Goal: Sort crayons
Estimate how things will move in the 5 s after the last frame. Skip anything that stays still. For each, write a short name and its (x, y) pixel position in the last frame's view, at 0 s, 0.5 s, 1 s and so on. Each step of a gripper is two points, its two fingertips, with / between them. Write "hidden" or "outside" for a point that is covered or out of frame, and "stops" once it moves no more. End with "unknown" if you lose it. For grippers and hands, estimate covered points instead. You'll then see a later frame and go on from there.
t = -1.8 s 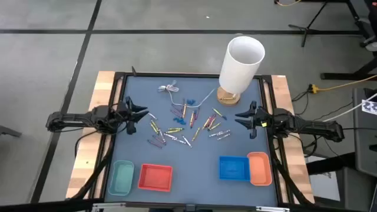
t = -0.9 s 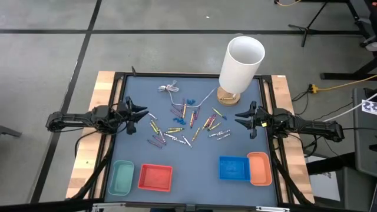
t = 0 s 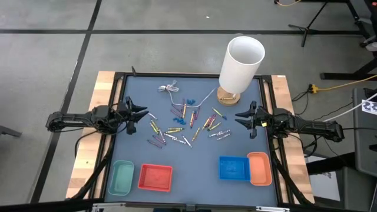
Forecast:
robot's right gripper: (235, 120)/(235, 115) (236, 117)/(236, 113) (238, 109)/(239, 105) (227, 108)/(229, 104) (231, 104)/(234, 101) (234, 102)/(236, 99) (233, 100)/(236, 97) (232, 100)/(234, 97) (233, 104)/(236, 101) (234, 104)/(237, 102) (233, 101)/(236, 98)

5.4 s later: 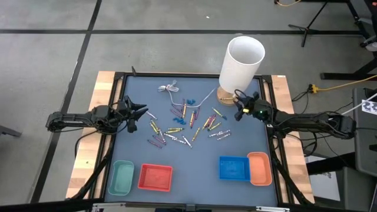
robot's left gripper: (148, 106)/(149, 109) (148, 106)/(149, 109) (148, 105)/(148, 109) (148, 105)/(148, 109) (148, 105)/(148, 109) (148, 105)/(148, 109) (148, 105)/(148, 109) (148, 105)/(148, 109) (150, 103)/(151, 106) (165, 95)/(166, 98) (195, 93)/(196, 96)

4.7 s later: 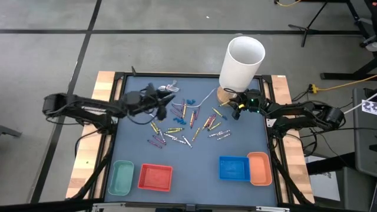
yellow crayon: (226, 103) (226, 103) (226, 103) (226, 103) (226, 103) (226, 103) (226, 103) (226, 103) (226, 104) (228, 107) (232, 123)
robot's left gripper: (176, 93)/(178, 96) (205, 95)/(206, 98) (219, 98)/(221, 101) (221, 101)/(222, 104) (220, 103)/(221, 106) (222, 104)/(223, 107) (222, 105)/(223, 107) (222, 105)/(222, 106) (222, 106)/(222, 106) (223, 108)/(223, 109) (228, 124)/(228, 124)

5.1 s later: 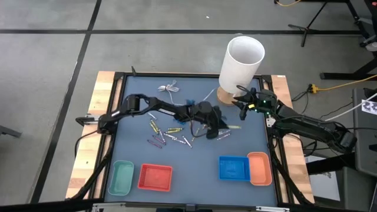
yellow crayon: (233, 127) (234, 145) (233, 157) (233, 163) stops
robot's left gripper: (229, 129)/(229, 130) (229, 144)/(229, 145) (228, 157)/(227, 158) (228, 161)/(228, 162) (228, 159)/(227, 163) (224, 138)/(223, 142) (194, 122)/(194, 126) (172, 120)/(172, 124) stops
robot's right gripper: (232, 102)/(234, 98) (232, 102)/(234, 98) (232, 103)/(234, 100) (232, 103)/(234, 100) (232, 103)/(234, 100) (231, 107)/(232, 104) (226, 111)/(227, 108) (225, 126)/(225, 121) (227, 136)/(226, 131) stops

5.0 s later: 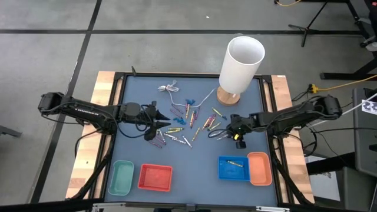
white crayon: (224, 137) (224, 136) (226, 140) (232, 148) (236, 154) hidden hidden hidden hidden hidden hidden
robot's left gripper: (171, 121)/(171, 124) (171, 121)/(171, 124) (171, 121)/(171, 125) (171, 121)/(171, 125) (171, 121)/(171, 125) (171, 121)/(171, 125) (171, 121)/(171, 125) (171, 121)/(170, 126) (162, 117)/(163, 121) (155, 121)/(155, 125) (154, 124)/(153, 127)
robot's right gripper: (228, 137)/(227, 133) (228, 136)/(228, 135) (226, 137)/(226, 136) (234, 142)/(234, 141) (253, 162)/(253, 162) (263, 170)/(263, 169) (265, 171)/(265, 170) (264, 172)/(266, 168) (263, 172)/(266, 168) (258, 169)/(261, 165) (256, 167)/(258, 163)

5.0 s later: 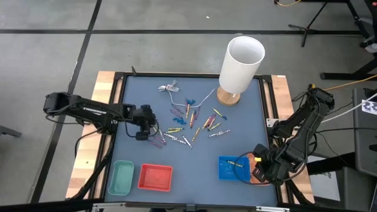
yellow crayon: (154, 128) (156, 127) (156, 127) (161, 126) (175, 127) (195, 137) (223, 155) (229, 164) (232, 166) stops
robot's left gripper: (154, 124)/(153, 127) (153, 126)/(152, 129) (152, 128)/(152, 129) (152, 128)/(152, 128) (171, 129)/(171, 129) (194, 137)/(194, 138) (223, 157)/(223, 158) (227, 164)/(226, 166) (226, 158)/(225, 162) (216, 141)/(214, 146) (191, 123)/(191, 128)
robot's right gripper: (256, 167)/(258, 163) (255, 167)/(258, 163) (255, 167)/(258, 163) (255, 167)/(258, 163) (255, 168)/(257, 165) (246, 160)/(248, 156) (240, 148)/(242, 143) (241, 144)/(243, 139) (238, 137)/(240, 133) (234, 133)/(235, 129) (227, 132)/(226, 128)

